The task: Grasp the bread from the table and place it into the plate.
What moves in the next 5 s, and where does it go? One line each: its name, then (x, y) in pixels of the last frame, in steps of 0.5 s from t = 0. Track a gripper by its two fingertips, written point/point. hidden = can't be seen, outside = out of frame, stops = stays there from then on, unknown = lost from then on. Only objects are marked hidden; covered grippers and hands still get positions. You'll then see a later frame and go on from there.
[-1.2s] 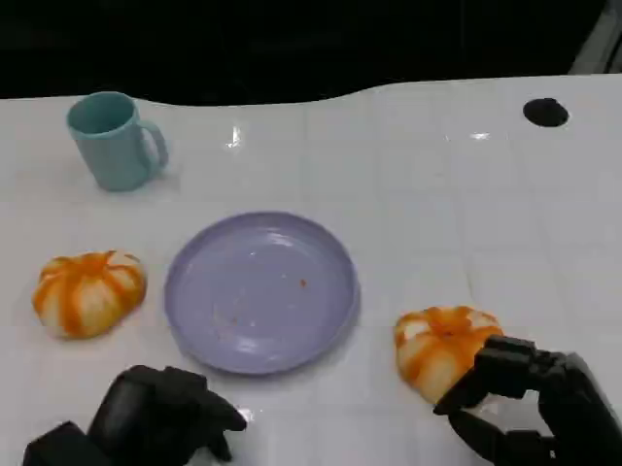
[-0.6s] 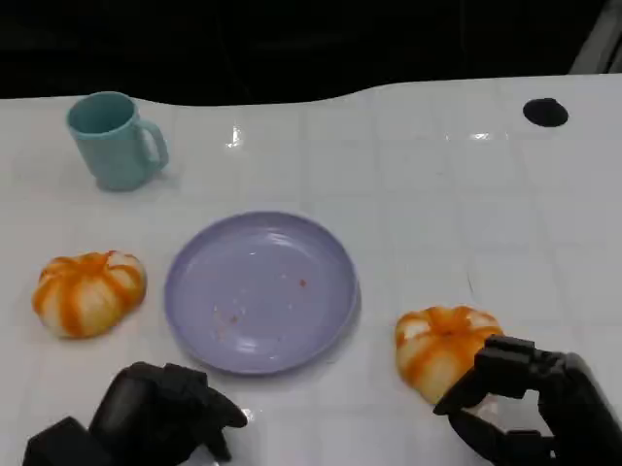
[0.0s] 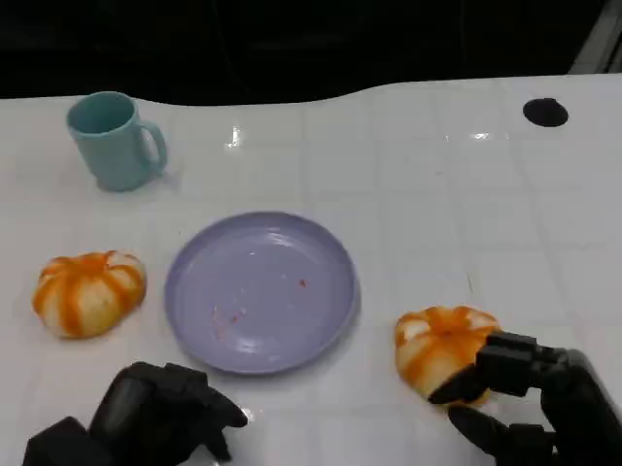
orange-striped bread roll: (451, 356) (451, 356) (451, 356) (451, 356) (449, 354) (431, 339) (385, 313) (340, 287) (298, 269) (267, 287) (251, 311)
right gripper: (449, 410)/(429, 400) (455, 402)/(417, 336) (462, 416)/(407, 303) (459, 412)/(406, 305) (452, 405)/(408, 319) (425, 375)/(397, 320) (383, 352)/(353, 297) (340, 329)/(310, 273) (302, 312)/(270, 253) (284, 318)/(246, 242) (290, 324)/(252, 232)

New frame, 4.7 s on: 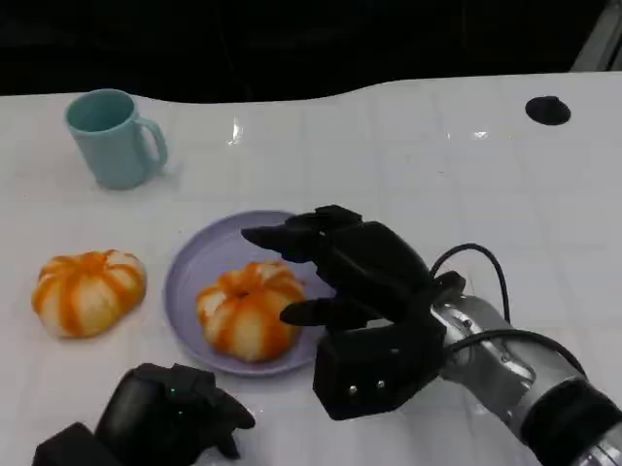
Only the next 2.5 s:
right gripper: (280, 316)/(241, 232) (297, 329)/(259, 232) (342, 329)/(314, 272) (403, 351)/(383, 326) (444, 373)/(429, 368) (449, 386)/(434, 382)

